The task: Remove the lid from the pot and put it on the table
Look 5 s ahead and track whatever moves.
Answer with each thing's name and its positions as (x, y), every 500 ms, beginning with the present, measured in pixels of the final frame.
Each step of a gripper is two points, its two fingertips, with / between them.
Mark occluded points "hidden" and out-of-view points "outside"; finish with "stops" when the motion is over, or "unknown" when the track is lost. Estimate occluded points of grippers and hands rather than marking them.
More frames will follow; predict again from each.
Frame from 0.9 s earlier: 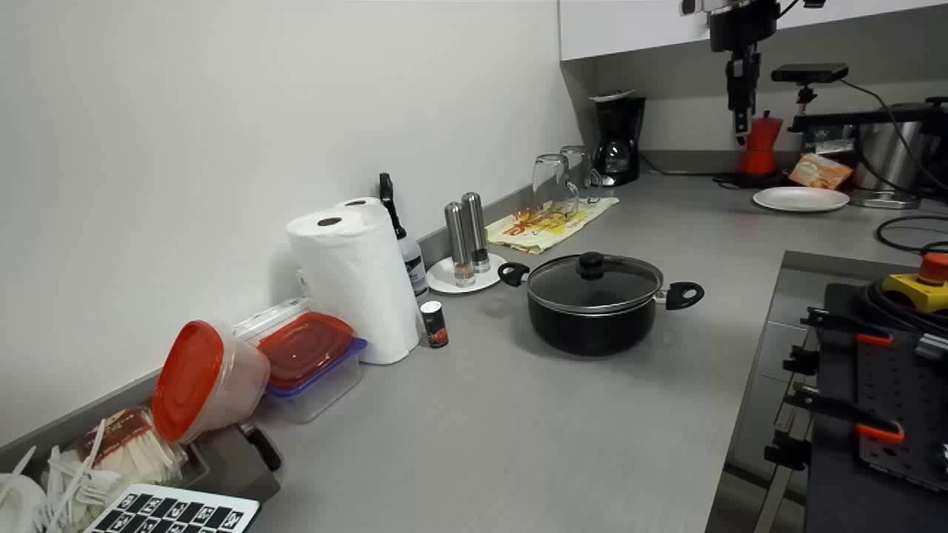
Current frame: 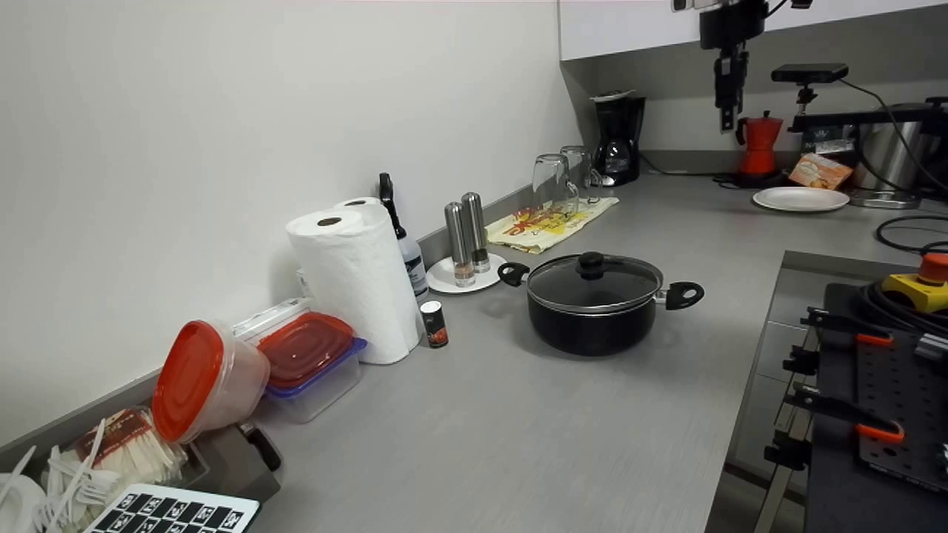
glass pot lid with black knob: (594, 280) (594, 280) (594, 280) (594, 280) (594, 280) (594, 280) (594, 280) (594, 280) (594, 279) (593, 270) (573, 243)
gripper: (735, 113)/(729, 132) (666, 126)/(657, 144) (610, 172)/(602, 189) (585, 195)/(579, 212) (580, 228)/(578, 245) (596, 243)/(595, 261) (600, 248)/(601, 265) (593, 247)/(594, 264) (593, 254)/(594, 263) (593, 251)/(594, 260) (578, 204)/(580, 214)

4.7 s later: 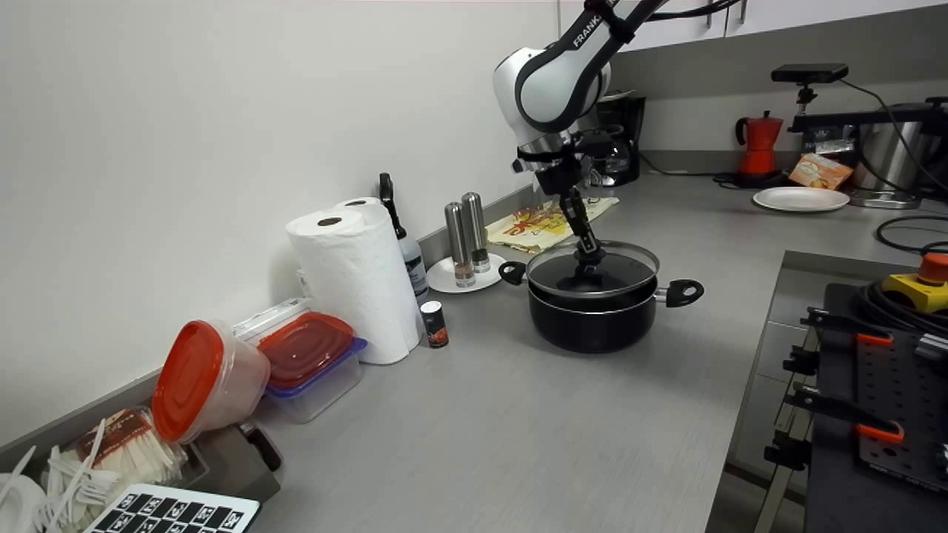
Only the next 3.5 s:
glass pot lid with black knob: (592, 266) (564, 231) (535, 195) (511, 259) (486, 323) (463, 383) (455, 397) (457, 408)
gripper: (591, 242)/(592, 252) (569, 183)/(572, 194) (534, 162)/(539, 176) (486, 200)/(492, 215) (461, 287)/(468, 304) (455, 347)/(463, 367) (449, 362)/(456, 382) (450, 372)/(456, 392)

